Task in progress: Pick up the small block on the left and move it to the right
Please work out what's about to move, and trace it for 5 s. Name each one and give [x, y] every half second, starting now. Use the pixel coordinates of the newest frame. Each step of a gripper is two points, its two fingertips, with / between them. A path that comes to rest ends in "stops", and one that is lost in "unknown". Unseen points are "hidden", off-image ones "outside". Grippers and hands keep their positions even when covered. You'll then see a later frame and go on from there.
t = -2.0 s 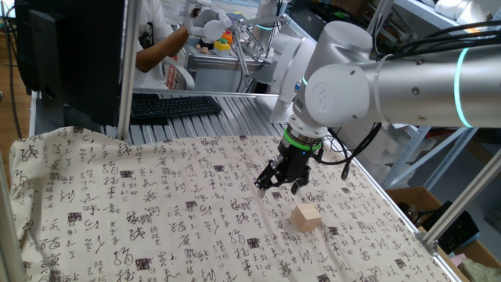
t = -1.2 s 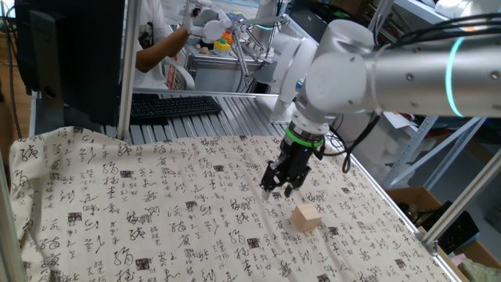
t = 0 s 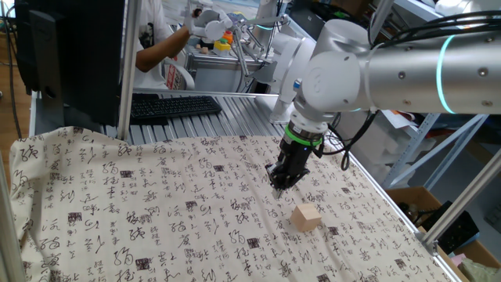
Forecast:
gripper: [275, 198]/[275, 198] [279, 196]/[279, 196] [284, 199]/[284, 199] [288, 199]/[288, 199] [293, 199]/[293, 199] stops

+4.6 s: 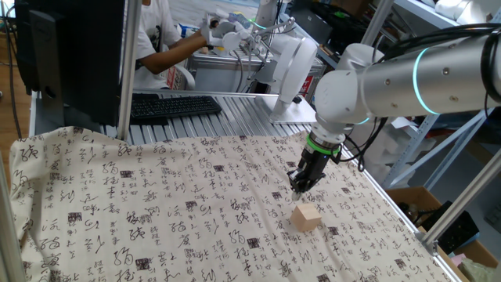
gripper: [295, 200]/[295, 200] [295, 200]/[295, 200] [295, 200]/[295, 200] [295, 200]/[295, 200] [294, 200]/[294, 200] [298, 199]/[298, 199] [305, 203]/[305, 203] [310, 203]/[310, 203] [311, 204]/[311, 204] [309, 205]/[313, 203] [304, 205]/[313, 203]

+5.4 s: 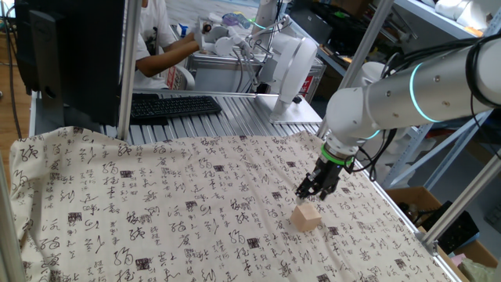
gripper: [300, 205]/[317, 201] [297, 204]/[321, 199] [295, 205]/[319, 200] [294, 207]/[318, 202] [295, 213]/[319, 208] [293, 215]/[318, 210] [292, 217]/[317, 212] [292, 217]/[317, 212] [293, 218]/[314, 214] [297, 220]/[310, 216] [297, 217]/[311, 214]

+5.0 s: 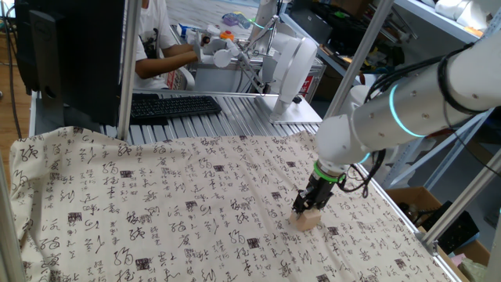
small wooden block: [306, 216] [312, 211] [317, 204] [319, 200] stops
gripper: [299, 217]/[313, 213] [303, 210]/[316, 207] [306, 204]/[320, 202] stops

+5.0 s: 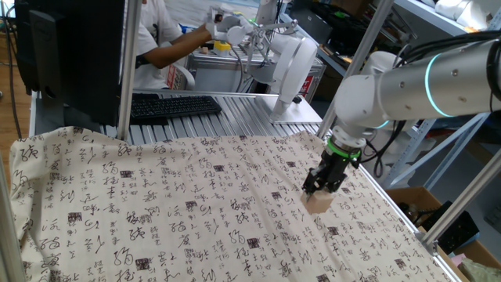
small wooden block: [318, 200] [308, 204] [295, 209] [282, 215] [278, 218] [277, 219] [277, 220] [278, 220] [279, 220] [275, 221] [263, 225]
gripper: [305, 201]/[320, 200] [292, 203]/[309, 202] [280, 208]/[297, 208] [266, 216]/[284, 217] [264, 219]/[282, 220] [264, 220]/[282, 221] [264, 221]/[283, 220] [264, 221]/[282, 219] [264, 221]/[282, 219] [261, 222]/[279, 220] [246, 225]/[265, 224]

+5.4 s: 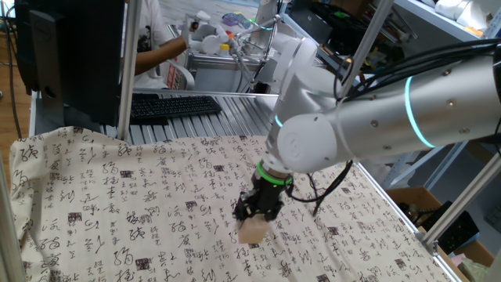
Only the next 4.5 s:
small wooden block: [254, 229] [245, 233] [240, 237] [237, 240] [235, 242] stops
gripper: [241, 228]/[260, 227] [230, 233]/[250, 234] [227, 237]/[246, 236] [224, 240]/[244, 238] [223, 242]/[242, 240] [223, 243]/[242, 241] [220, 239]/[242, 239] [224, 222]/[251, 222] [235, 209]/[257, 209] [249, 204]/[259, 205]

